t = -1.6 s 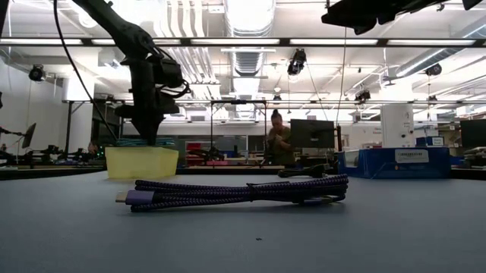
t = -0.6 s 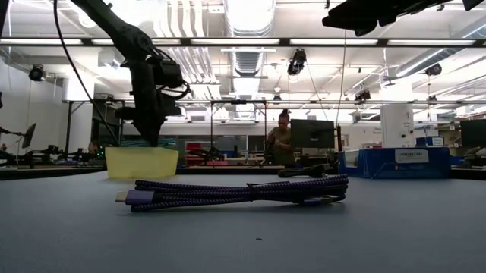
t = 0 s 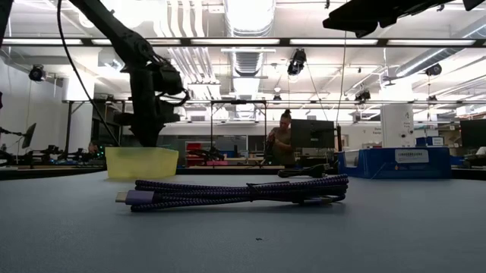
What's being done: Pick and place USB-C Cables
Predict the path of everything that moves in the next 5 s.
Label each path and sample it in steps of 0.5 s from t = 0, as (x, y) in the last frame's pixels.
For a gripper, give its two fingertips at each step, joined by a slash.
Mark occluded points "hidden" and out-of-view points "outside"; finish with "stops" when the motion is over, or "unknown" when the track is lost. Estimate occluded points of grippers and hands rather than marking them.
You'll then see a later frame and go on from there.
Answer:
teal bundled cable: (144, 154) (142, 160) (139, 166) stops
robot's left gripper: (149, 151)/(150, 151) (143, 160)/(144, 160) (144, 161)/(145, 161) (142, 161)/(147, 161) (145, 152)/(150, 153) (160, 119)/(165, 118) (203, 78)/(207, 75) (235, 20)/(235, 15) (228, 19)/(228, 15) (213, 11)/(212, 7) (208, 16)/(208, 11)
robot's right gripper: (331, 18)/(325, 24) (331, 18)/(325, 24) (331, 18)/(325, 24) (331, 18)/(325, 25) (331, 19)/(325, 26) (334, 29)/(329, 37) (343, 60)/(338, 69) (345, 74)/(343, 84) (323, 71)/(323, 80) (306, 97)/(309, 99) (301, 132)/(300, 129)

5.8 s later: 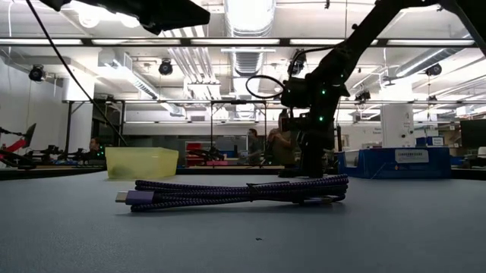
black bundled cable: (306, 171) (306, 171) (292, 149) (274, 96) (278, 41) (278, 29) (278, 30) (278, 30) (278, 30) (269, 35) (240, 56)
robot's left gripper: (208, 18)/(208, 15) (208, 18)/(208, 15) (208, 21)/(208, 19) (209, 15)/(209, 11) (225, 12)/(226, 5) (251, 6)/outside (262, 7)/outside (271, 13)/(276, 5) (273, 10)/(274, 9) (269, 10)/(270, 8) (247, 39)/(248, 38)
robot's right gripper: (304, 175)/(303, 173) (301, 178)/(301, 178) (291, 149)/(291, 149) (269, 91)/(269, 91) (276, 35)/(276, 35) (275, 20)/(275, 20) (275, 21)/(275, 21) (275, 22)/(275, 22) (276, 20)/(274, 24) (280, 19)/(275, 32) (309, 54)/(305, 61)

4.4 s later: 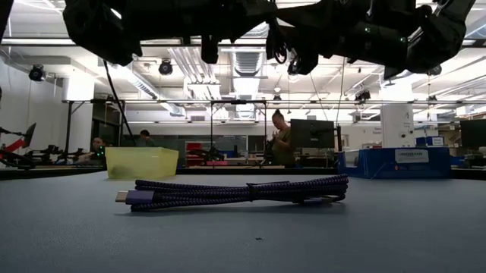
black bundled cable: (276, 31) (251, 46) (210, 81) (181, 93) (169, 110) (157, 127) (148, 144) (149, 155) (150, 162) (150, 165) (150, 166)
robot's left gripper: (271, 10)/(272, 9) (254, 32)/(255, 32) (219, 69)/(220, 69) (192, 88)/(193, 88) (167, 114)/(168, 114) (149, 124)/(150, 124) (150, 145)/(151, 145) (151, 156)/(152, 156) (152, 161)/(153, 161) (150, 165)/(152, 165) (149, 164)/(155, 164)
robot's right gripper: (278, 17)/(273, 29) (300, 50)/(296, 58) (324, 62)/(320, 67) (325, 66)/(322, 69) (326, 69)/(324, 71) stops

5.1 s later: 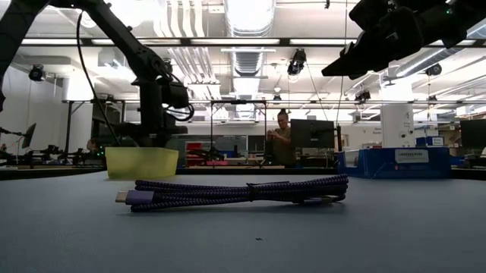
robot's left gripper: (150, 161)/(155, 162) (157, 143)/(162, 143) (187, 121)/(192, 120) (218, 96)/(222, 92) (247, 48)/(250, 40) (257, 66)/(260, 59) (248, 134)/(249, 130) (239, 137)/(238, 132) (245, 169)/(244, 167) (252, 177)/(252, 174) (252, 178)/(251, 178)

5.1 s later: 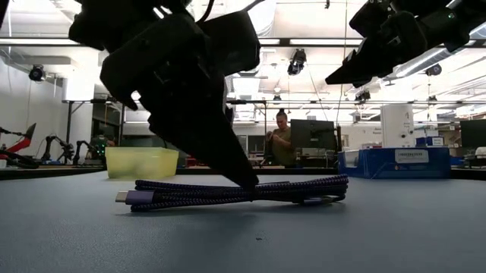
purple braided cable: (235, 193) (234, 193) (234, 193) (234, 192) (233, 191) (231, 172) (225, 127) (217, 85) (200, 80) (174, 101) (156, 118)
robot's left gripper: (250, 180)/(249, 181) (247, 189)/(245, 191) (264, 200)/(266, 203) (261, 200)/(262, 203) (258, 198)/(258, 199) (256, 189)/(256, 189) (254, 122)/(254, 121) (241, 87)/(242, 86) (215, 80)/(216, 80) (186, 104)/(188, 104) (166, 112)/(167, 112)

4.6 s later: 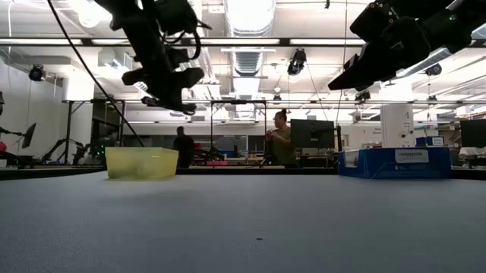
purple braided cable: (169, 105) (153, 121) (138, 136) (141, 138) (143, 140) (145, 144) (145, 151) (144, 158) stops
robot's left gripper: (178, 108)/(180, 108) (162, 113)/(164, 113) (143, 132)/(145, 133) (145, 135)/(147, 136) (149, 140)/(150, 141) (151, 141)/(152, 142) (153, 153)/(154, 154) (153, 155)/(155, 156) stops

